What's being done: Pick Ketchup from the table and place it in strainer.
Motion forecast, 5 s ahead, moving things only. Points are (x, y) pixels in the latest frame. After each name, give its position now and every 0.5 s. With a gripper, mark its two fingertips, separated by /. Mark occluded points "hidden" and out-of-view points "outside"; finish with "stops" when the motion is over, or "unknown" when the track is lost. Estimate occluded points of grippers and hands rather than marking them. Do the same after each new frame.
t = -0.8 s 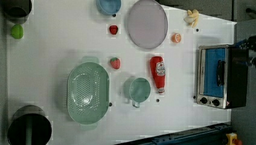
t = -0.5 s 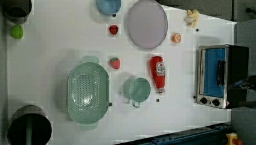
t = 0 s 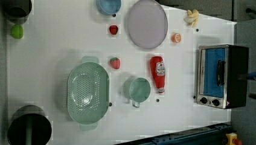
red ketchup bottle: (158, 73) (158, 73) (158, 73) (158, 73) (158, 72) (157, 71) (170, 70) (197, 67) (195, 66) (151, 82) (118, 86)
black two-finger gripper: (238, 77)/(248, 91) (193, 74)/(206, 82) (179, 73)/(192, 74) (164, 69)/(175, 70) (157, 73)/(168, 74) (151, 77)/(161, 77) (163, 76)/(173, 77) (187, 73)/(198, 74) (183, 73)/(195, 74) (139, 89)/(151, 90) (107, 94)/(118, 95)

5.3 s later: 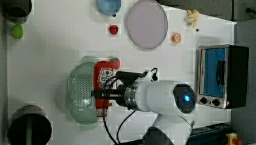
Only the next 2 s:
red ketchup bottle: (103, 86) (84, 92) (89, 91) stops
black two-finger gripper: (92, 93)/(102, 94) (91, 91)/(103, 92) (120, 78)/(133, 81) (179, 62)/(190, 74) (216, 54)/(224, 75)

